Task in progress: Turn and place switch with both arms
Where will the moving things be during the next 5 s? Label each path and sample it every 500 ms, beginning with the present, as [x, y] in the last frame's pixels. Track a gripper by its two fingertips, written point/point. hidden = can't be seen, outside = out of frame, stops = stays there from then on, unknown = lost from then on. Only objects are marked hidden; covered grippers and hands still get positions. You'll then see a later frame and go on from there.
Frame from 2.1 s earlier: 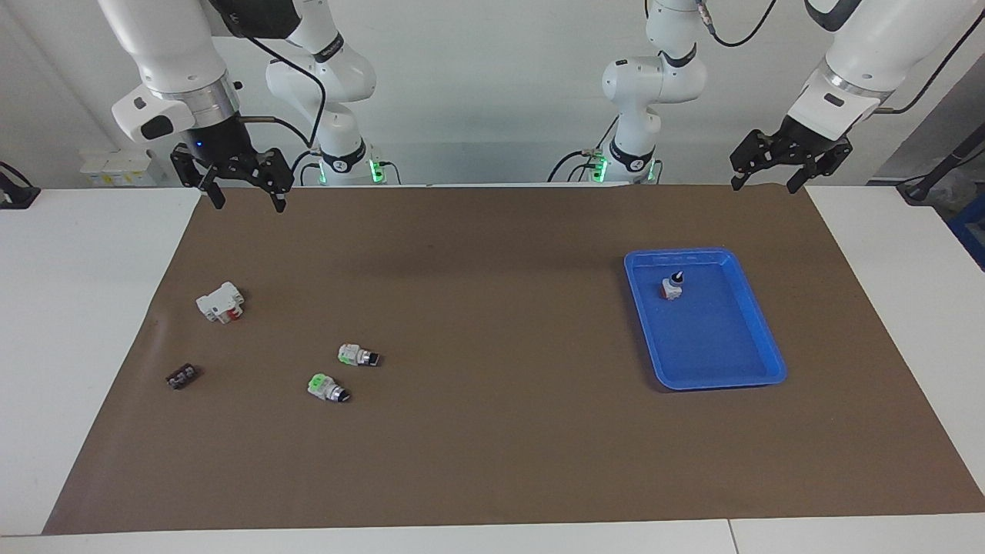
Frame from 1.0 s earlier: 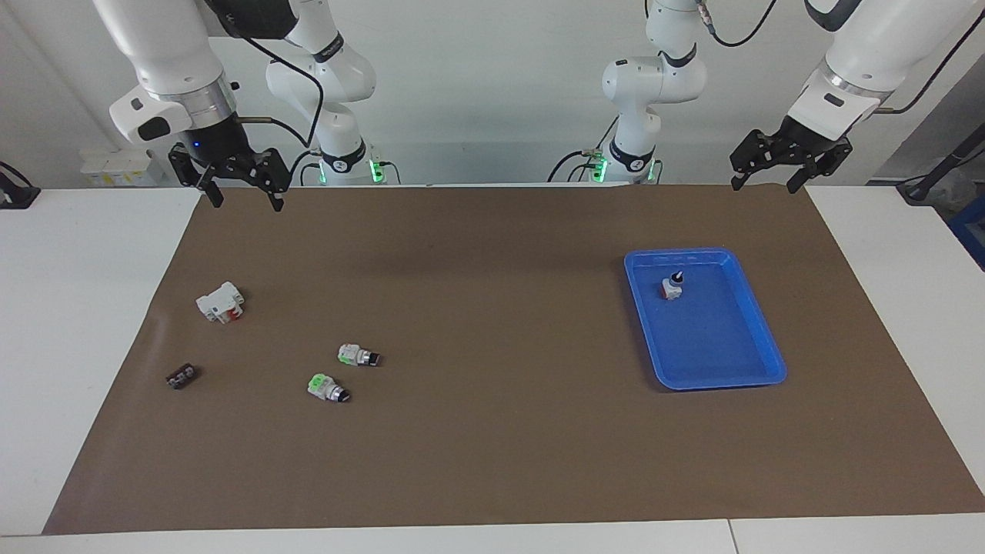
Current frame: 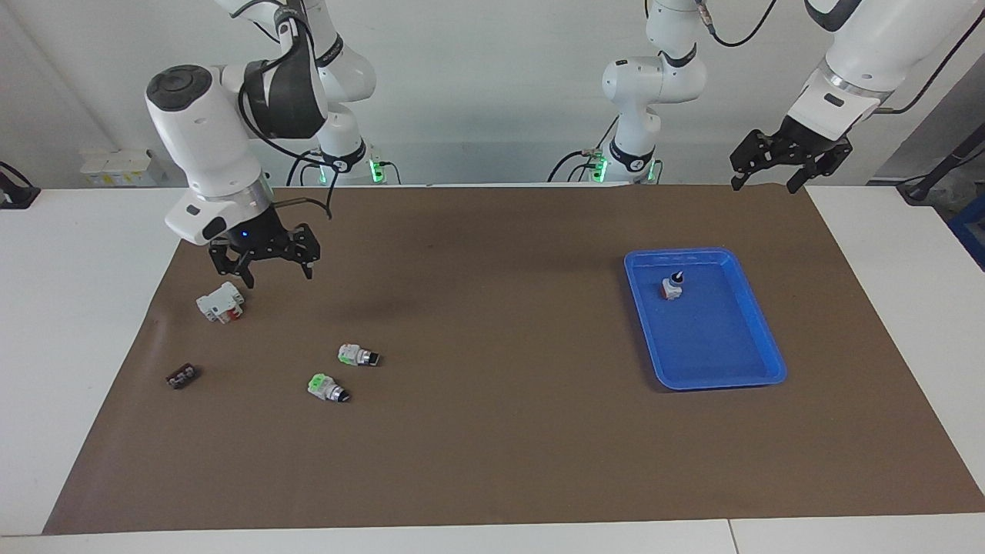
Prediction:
white and green switch with black knob: [359, 356] [359, 356] [359, 356] [359, 356] [359, 356] [360, 354] [361, 351] [391, 336] [473, 287] [528, 199] [553, 162]
robot's right gripper: [254, 285]/[308, 276] [285, 315]/[336, 300] [289, 317]/[337, 300] [294, 326]/[338, 304] [318, 341]/[352, 313] [331, 361]/[359, 329] [349, 363]/[367, 340] [379, 354]/[384, 341] [474, 306]/[475, 292] [525, 211]/[527, 197] [549, 184]/[550, 171]

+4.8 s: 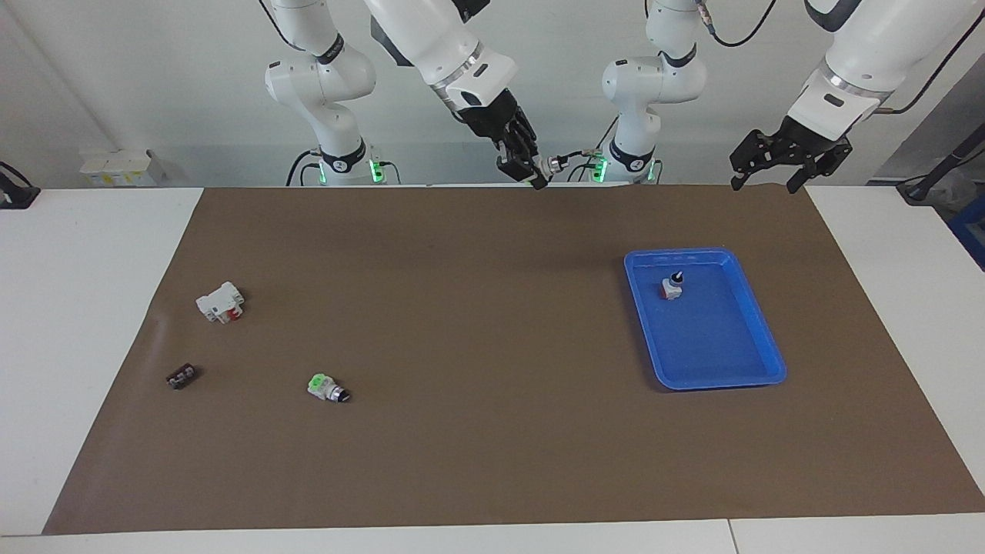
white and green switch with black knob: [545, 166] [564, 156] [585, 151] stops
robot's left gripper: [739, 185]/[791, 187] [739, 185]/[791, 187] [734, 184]/[786, 187] [687, 168]/[728, 183] [642, 140]/[669, 167] [623, 132]/[638, 153] [616, 129]/[627, 145] [622, 138]/[629, 148] [620, 144]/[623, 149] stops
robot's right gripper: [542, 187]/[543, 174] [562, 177]/[562, 164] [584, 170]/[584, 158] [597, 170]/[597, 157] stops

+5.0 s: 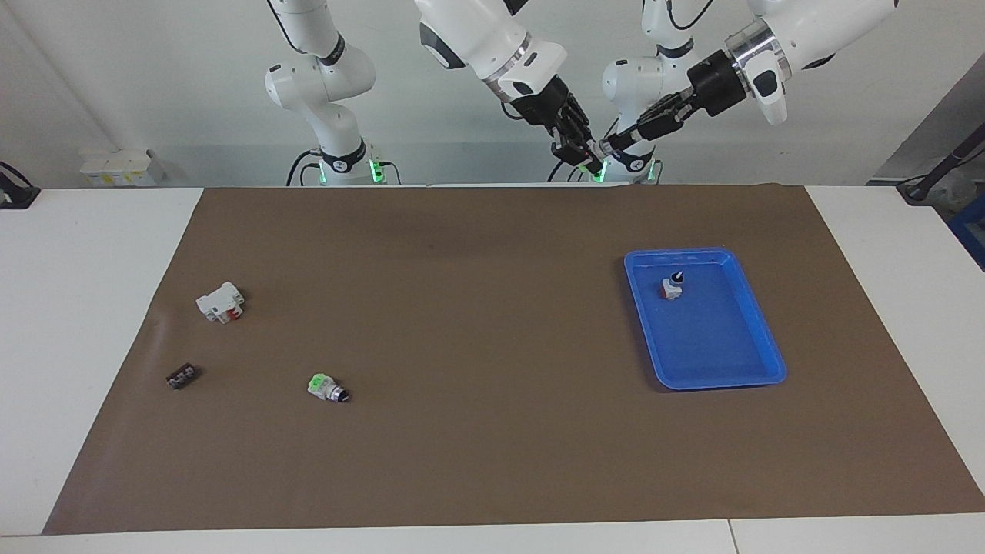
white and green switch with black knob: [593, 152] [589, 160] [589, 160] [593, 162] [603, 178] [627, 200] [669, 229] [699, 268] [709, 285] [696, 283] [699, 294]
robot's left gripper: [618, 145]/[618, 143] [613, 151]/[611, 148] [613, 152]/[612, 148] [614, 154]/[612, 150] [625, 166]/[623, 162] [646, 184]/[646, 181] [690, 215]/[691, 214] [716, 257]/[719, 256] [721, 277]/[725, 277] [707, 277]/[711, 277] [712, 286]/[736, 286]
robot's right gripper: [599, 170]/[600, 157] [594, 178]/[595, 165] [594, 178]/[595, 165] [595, 181]/[597, 155] [576, 186]/[582, 150] [510, 219]/[529, 179] [426, 261]/[463, 222] [381, 268]/[436, 246] [313, 262]/[371, 253] [221, 213]/[279, 218] [197, 193]/[251, 200]

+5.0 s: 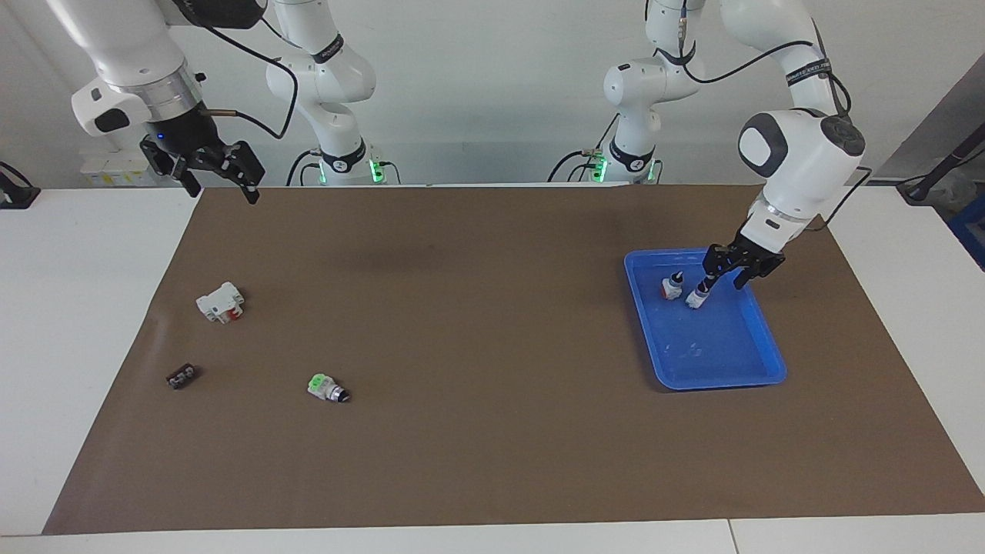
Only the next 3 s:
robot's left gripper: [712, 286]/[737, 286] [716, 249]/[764, 253] [725, 201]/[782, 208] [725, 200]/[783, 209] [721, 178]/[780, 188] [733, 169]/[791, 177] [727, 167]/[784, 173]

